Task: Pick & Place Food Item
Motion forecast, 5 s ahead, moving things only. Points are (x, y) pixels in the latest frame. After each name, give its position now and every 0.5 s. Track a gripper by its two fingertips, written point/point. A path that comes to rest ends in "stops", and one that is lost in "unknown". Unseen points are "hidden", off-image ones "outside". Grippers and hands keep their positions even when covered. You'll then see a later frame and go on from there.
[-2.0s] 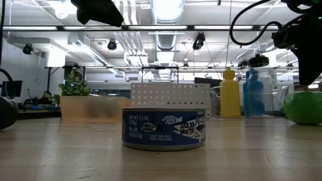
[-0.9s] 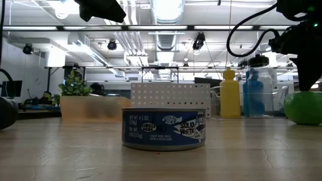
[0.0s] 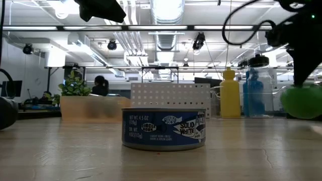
green apple: (302, 102) (256, 81) (210, 61) (176, 57) (161, 78) hidden hidden hidden hidden hidden hidden
robot's left gripper: (123, 20)/(125, 16) (123, 20)/(125, 16) (123, 20)/(125, 16) (123, 20)/(125, 16) (124, 19)/(125, 16) (125, 17)/(127, 12) (125, 17)/(127, 12) (125, 17)/(127, 12) (125, 17)/(127, 13) (121, 7)/(122, 1) outside
robot's right gripper: (299, 85)/(299, 85) (265, 46)/(265, 46) (219, 28)/(219, 28) (172, 46)/(172, 46) (158, 65)/(158, 65) (157, 84)/(157, 84) (158, 86)/(158, 87) (159, 84)/(161, 85) (169, 54)/(170, 55) (184, 30)/(184, 30) (198, 13)/(198, 13)

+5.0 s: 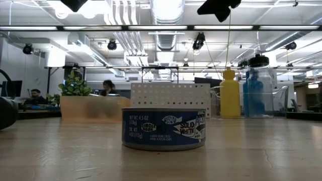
pink water bottle: hidden hidden hidden hidden hidden hidden hidden hidden (9, 33) (76, 30) (120, 44)
robot's left gripper: outside outside outside outside outside outside outside outside outside outside (137, 2)/outside
robot's right gripper: (198, 13)/(198, 13) (197, 10)/(197, 10) (197, 11)/(197, 11) (197, 11)/(197, 11) (197, 11)/(197, 11) (197, 11)/(197, 11) (197, 11)/(197, 11) (197, 11)/(197, 11) (198, 11)/(198, 11) (200, 13)/(200, 13) (210, 8)/(210, 8)

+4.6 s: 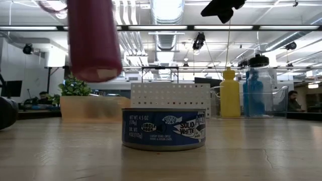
pink water bottle: (93, 29) (127, 47) (160, 65) (194, 83) (196, 83) stops
robot's left gripper: outside (147, 9)/(144, 6) (188, 28)/(186, 26) (195, 37)/(194, 35) (199, 37)/(195, 33) (189, 15)/(183, 9) outside outside stops
robot's right gripper: (202, 14)/(202, 14) (211, 7)/(211, 7) (218, 5)/(218, 5) (219, 4)/(219, 4) (219, 4)/(219, 4) (219, 4)/(219, 4) (222, 11)/(222, 11) (216, 15)/(216, 15) (209, 15)/(206, 19) (199, 20)/(194, 26) (196, 28)/(192, 32)

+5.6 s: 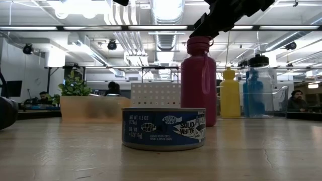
pink water bottle: (199, 82) (202, 73) (208, 50) (215, 49) (227, 61) (228, 72) (230, 83) (232, 88) (234, 92) stops
robot's right gripper: (194, 38)/(192, 39) (197, 28)/(195, 30) (205, 11)/(204, 13) (211, 18)/(211, 19) (220, 36)/(221, 36) (221, 46)/(221, 47) (222, 56)/(222, 57) (223, 62)/(224, 62) (223, 62)/(225, 63) (222, 57)/(225, 58) (223, 32)/(226, 34)

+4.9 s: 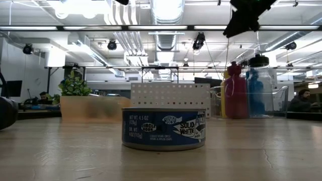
blue tuna can: (164, 129) (164, 129) (164, 129) (164, 129) (164, 129) (164, 129) (164, 129) (164, 129) (159, 126) (151, 122) (146, 119)
robot's left gripper: outside outside outside outside outside (82, 10)/(75, 3) (83, 8)/(75, 1) (83, 7)/(75, 0) (83, 7)/(75, 0) (83, 7)/(75, 1) (81, 12)/(73, 6)
robot's right gripper: (223, 36)/(226, 39) (222, 19)/(222, 22) outside outside outside (216, 8)/(215, 9) (185, 32)/(184, 33) (167, 67)/(165, 68) (164, 108)/(162, 109) (150, 112)/(150, 112) (152, 106)/(151, 106)

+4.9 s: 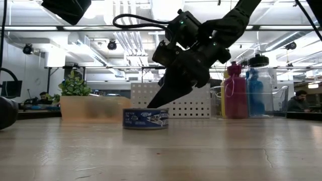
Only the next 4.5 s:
blue tuna can: (145, 119) (148, 119) (148, 119) (148, 119) (148, 119) (147, 119) (147, 119) (144, 119) (133, 107) (132, 104)
robot's left gripper: (81, 12)/(73, 6) (87, 15)/(80, 9) (114, 55)/(112, 52) (129, 88)/(133, 84) (130, 99)/(135, 97) (126, 108)/(131, 106) (127, 107)/(132, 105) (127, 111)/(130, 109) (123, 112)/(124, 112) (115, 116)/(115, 116)
robot's right gripper: (150, 110)/(149, 110) (157, 55)/(157, 56) (191, 13)/(190, 14) (203, 3)/(201, 4) stops

